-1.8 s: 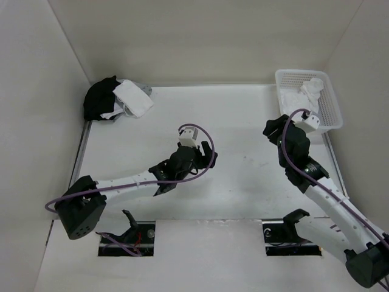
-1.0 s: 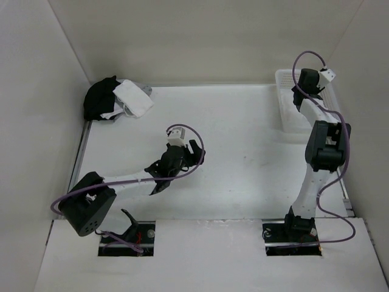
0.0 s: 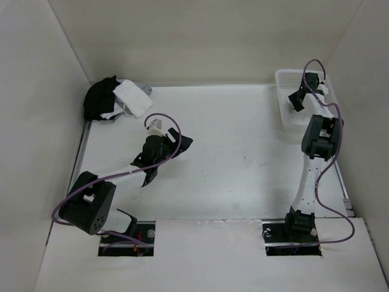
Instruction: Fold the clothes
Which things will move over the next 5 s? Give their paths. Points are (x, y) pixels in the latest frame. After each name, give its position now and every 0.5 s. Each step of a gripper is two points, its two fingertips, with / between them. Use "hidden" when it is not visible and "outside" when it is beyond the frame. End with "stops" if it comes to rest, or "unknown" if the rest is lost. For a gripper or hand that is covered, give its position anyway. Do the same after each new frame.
white tank top: (302, 100) (301, 103) (300, 106) (291, 97) (240, 104) (207, 134) (202, 147) (202, 147) (202, 147) (197, 148) (188, 150)
robot's left gripper: (181, 145)/(191, 139) (169, 142)/(178, 134) (162, 144)/(169, 136) (167, 144)/(174, 136) (161, 134)/(168, 126) (152, 140)/(161, 131) (172, 163)/(178, 160) (176, 172)/(182, 170) (179, 169)/(184, 167) (176, 163)/(177, 162) (164, 147)/(165, 146)
robot's right gripper: (292, 102)/(296, 108) (286, 104)/(292, 110) (289, 111)/(289, 111) (301, 76)/(301, 76) (262, 37)/(262, 37) (210, 112)/(210, 112) (223, 96)/(229, 102) (221, 140)/(222, 141) (216, 150)/(221, 152) (212, 165)/(214, 165) (219, 153)/(219, 154)

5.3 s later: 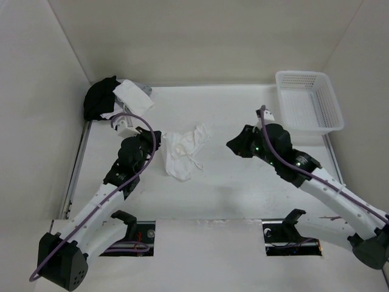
white tank top: (183, 151) (181, 154) (184, 141) (198, 139) (201, 146) (193, 146) (193, 147) (194, 147) (213, 142) (205, 144) (190, 117)
robot's left gripper: (158, 132)/(160, 131) (158, 137)/(160, 136) (159, 140)/(161, 140) (143, 122)/(144, 121) (150, 136)/(151, 135) (157, 156)/(158, 155) (154, 156)/(155, 155) (155, 156)/(156, 155) (157, 149)/(158, 148) (128, 105)/(129, 104) (143, 100)/(144, 99)
robot's right gripper: (226, 144)/(228, 144) (195, 153)/(206, 154) (204, 132)/(204, 132) (248, 112)/(248, 112) (233, 121)/(233, 121) (221, 122)/(221, 122) (218, 158)/(225, 159) (219, 160)/(223, 161) (225, 152)/(225, 152) (298, 107)/(298, 107) (237, 87)/(237, 87)

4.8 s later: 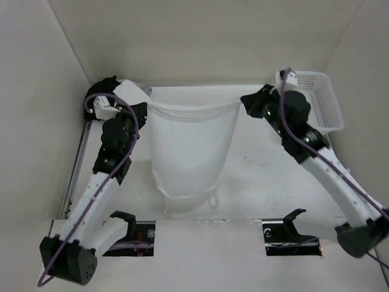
white tank top: (190, 151) (190, 79) (197, 136) (198, 176) (206, 166) (212, 156) (210, 157) (210, 158) (210, 159) (210, 162) (210, 163)
robot's left gripper: (143, 103)/(144, 102) (134, 77)/(135, 76) (154, 159)/(155, 158) (156, 162)/(157, 161) (172, 125)/(173, 124) (181, 123)/(186, 118) (165, 151)/(172, 146) (171, 148)/(176, 144) (171, 151)/(175, 149) (172, 151)/(173, 151) (168, 153)/(172, 150)
robot's right gripper: (242, 96)/(242, 96) (242, 65)/(242, 65) (240, 162)/(240, 162) (237, 165)/(237, 165) (253, 150)/(253, 150) (255, 155)/(261, 160) (233, 177)/(238, 178) (234, 181)/(239, 182) (234, 183)/(236, 184) (237, 196)/(237, 196) (231, 200)/(239, 203)

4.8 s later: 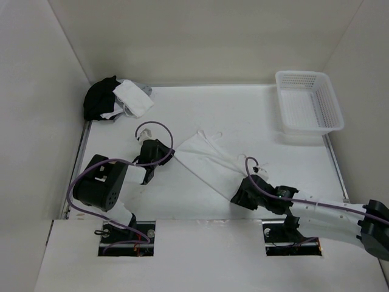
white tank top: (210, 163) (211, 163) (211, 163) (206, 163) (188, 169) (194, 176) (196, 161) (194, 162) (192, 167) (189, 169) (198, 170)
robot's left gripper: (171, 152)/(173, 150) (170, 153)/(173, 150) (174, 152)/(175, 151) (171, 149)/(172, 148) (131, 131)/(132, 131) (151, 149)/(152, 148) (161, 132)/(162, 131) (154, 157)/(155, 156) (147, 168)/(149, 166) (147, 166)/(152, 162) (166, 153)/(172, 150)
robot's right gripper: (232, 201)/(237, 203) (230, 198)/(236, 202) (232, 197)/(234, 198) (237, 192)/(237, 192) (243, 178)/(243, 178) (239, 168)/(239, 168) (232, 146)/(232, 146) (230, 166)/(230, 166) (229, 181)/(229, 181) (221, 174)/(228, 177) (235, 169)/(235, 169)

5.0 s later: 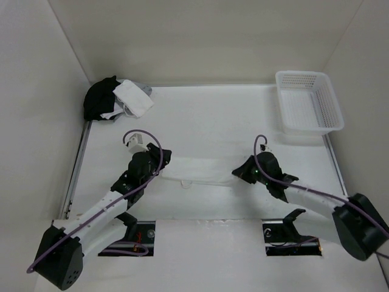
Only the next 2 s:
robot's left gripper: (164, 154)/(170, 151) (163, 149)/(169, 145) (150, 151)/(156, 146) (155, 155)/(164, 148) (148, 157)/(159, 149)
robot's right gripper: (232, 172)/(232, 172) (201, 154)/(202, 154) (185, 171)/(187, 170) (244, 157)/(254, 161) (245, 150)/(257, 155)

